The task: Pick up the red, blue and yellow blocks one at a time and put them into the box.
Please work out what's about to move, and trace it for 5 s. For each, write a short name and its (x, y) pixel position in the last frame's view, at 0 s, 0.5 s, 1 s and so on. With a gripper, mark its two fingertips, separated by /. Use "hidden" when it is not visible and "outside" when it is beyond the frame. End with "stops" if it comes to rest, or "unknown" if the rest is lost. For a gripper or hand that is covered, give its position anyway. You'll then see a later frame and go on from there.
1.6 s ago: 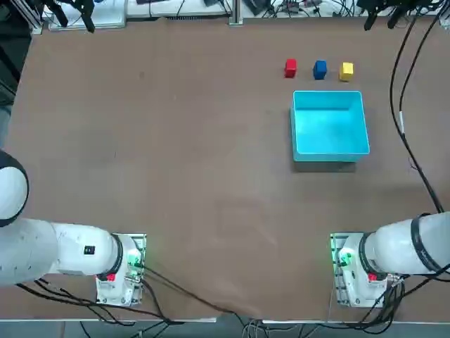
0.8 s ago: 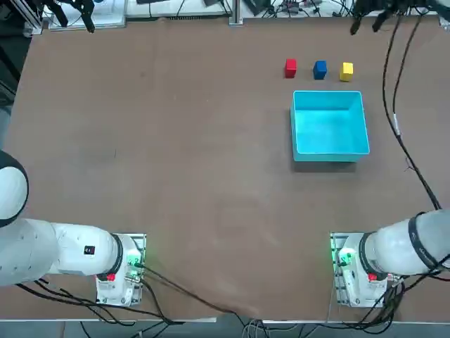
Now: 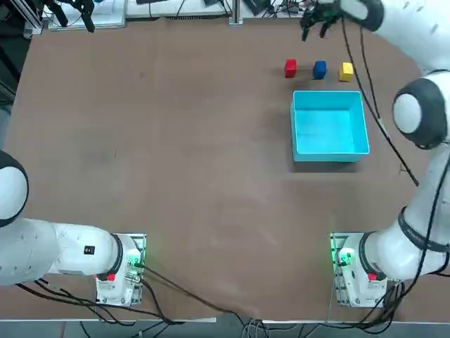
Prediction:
red block: (290, 68) (290, 68) (291, 68) (291, 68) (292, 68) (297, 69) (307, 72) (317, 74) (321, 111) (314, 136) (311, 139)
right gripper: (304, 40)/(322, 37) (293, 54)/(310, 51) (287, 62)/(303, 60) (286, 66)/(301, 63) (285, 70)/(299, 67) (290, 73)/(304, 70) (299, 76)/(315, 72) (309, 78)/(326, 74) (312, 115)/(328, 111) (308, 127)/(327, 125) (314, 101)/(333, 99)

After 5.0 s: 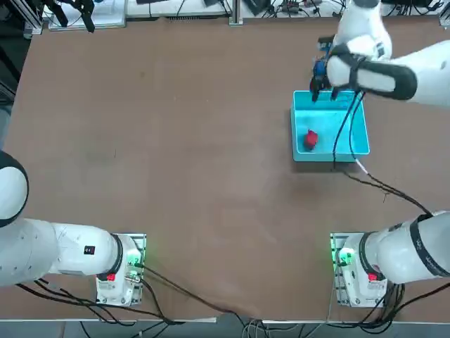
blue block: (320, 70) (320, 70) (320, 70) (320, 70) (320, 70) (320, 70) (321, 67) (322, 63) (327, 73) (336, 96) (333, 123)
right gripper: (314, 101)/(333, 99) (316, 88)/(333, 86) (317, 74)/(334, 72) (319, 65)/(335, 63) (318, 66)/(334, 64) (316, 68)/(331, 66) (315, 67)/(330, 65) (316, 65)/(330, 63) (320, 76)/(334, 74) (328, 101)/(344, 98) (326, 124)/(343, 122)

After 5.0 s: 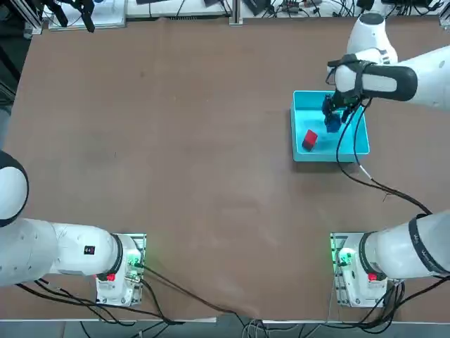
blue block: (333, 123) (329, 131) (325, 140) stops
yellow block: hidden hidden (346, 72) (346, 72) (346, 72) (346, 72) (346, 71) (347, 69) (358, 63) (353, 99) (347, 115)
right gripper: (326, 124)/(343, 122) (336, 96)/(354, 96) (346, 68)/(364, 69) (344, 63)/(362, 64) (340, 66)/(356, 67) (340, 69)/(356, 69) (340, 71)/(356, 71) (340, 69)/(355, 68) (349, 64)/(366, 63) (344, 101)/(362, 98) (347, 98)/(367, 95)

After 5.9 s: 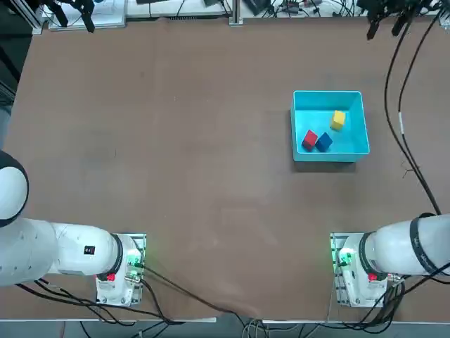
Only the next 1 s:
right gripper: (369, 39)/(394, 35) (384, 30)/(411, 26) (394, 32)/(423, 26)

